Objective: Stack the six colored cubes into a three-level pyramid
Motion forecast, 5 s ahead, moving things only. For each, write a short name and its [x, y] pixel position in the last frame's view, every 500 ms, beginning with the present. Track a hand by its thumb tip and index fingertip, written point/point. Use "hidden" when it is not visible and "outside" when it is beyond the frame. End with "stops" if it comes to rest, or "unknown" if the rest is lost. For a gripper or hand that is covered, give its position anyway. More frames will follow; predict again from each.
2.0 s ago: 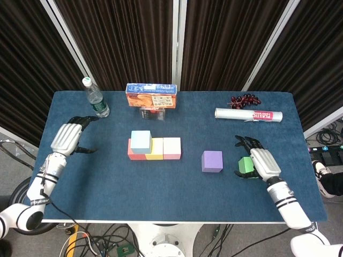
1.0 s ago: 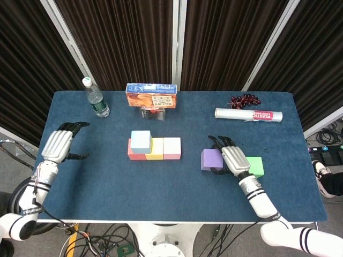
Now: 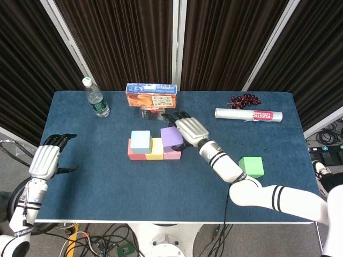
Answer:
purple cube: [172, 139] [166, 139] [162, 142] stops
right robot hand: [171, 147]/[161, 115] [165, 147]/[157, 115] [161, 150]/[154, 118] [159, 149]/[153, 116] [159, 149]/[152, 117] [158, 149]/[152, 117] [158, 149]/[152, 117] stops

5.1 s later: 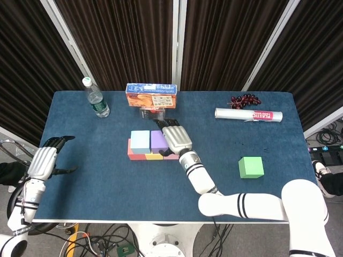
left robot hand: [77, 168]/[75, 138] [92, 166]/[95, 134] [109, 172]/[118, 144] [116, 174]/[125, 147] [120, 174]/[130, 147] [121, 175]/[131, 147] [120, 174]/[130, 147] [112, 170]/[120, 142] [88, 162]/[89, 132] [82, 164]/[81, 133] [83, 165]/[81, 134]
right robot hand: [159, 152]/[154, 120] [171, 147]/[167, 112] [187, 146]/[184, 111] [187, 156]/[183, 122] [181, 163]/[176, 132] [174, 165]/[169, 135] [174, 166]/[170, 135] [189, 165]/[184, 132] [230, 170]/[227, 133] [248, 180]/[247, 144] [251, 179]/[250, 145]

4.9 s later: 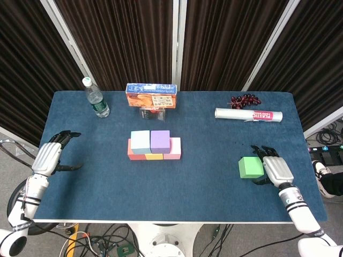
green cube: [251, 167] [248, 165] [204, 148] [170, 135] [153, 133] [149, 134] stops
left robot hand: [83, 165]/[81, 134] [83, 165]/[80, 133] [85, 169]/[85, 139] [85, 170]/[84, 139] [85, 171]/[84, 140] stops
right robot hand: [252, 180]/[251, 146] [248, 176]/[247, 142] [207, 158]/[200, 120] [172, 145]/[166, 107] [154, 142]/[146, 106] [150, 142]/[141, 107] stops

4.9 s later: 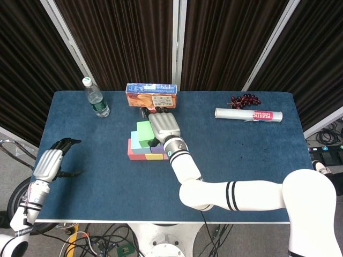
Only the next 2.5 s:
left robot hand: [84, 171]/[81, 141] [84, 171]/[81, 141] [83, 172]/[81, 141] [83, 172]/[81, 142] [80, 171]/[79, 140] [58, 172]/[53, 141]
right robot hand: [148, 142]/[142, 108] [147, 142]/[141, 107] [146, 143]/[140, 108] [147, 143]/[142, 108] [153, 141]/[147, 103] [208, 140]/[205, 102]

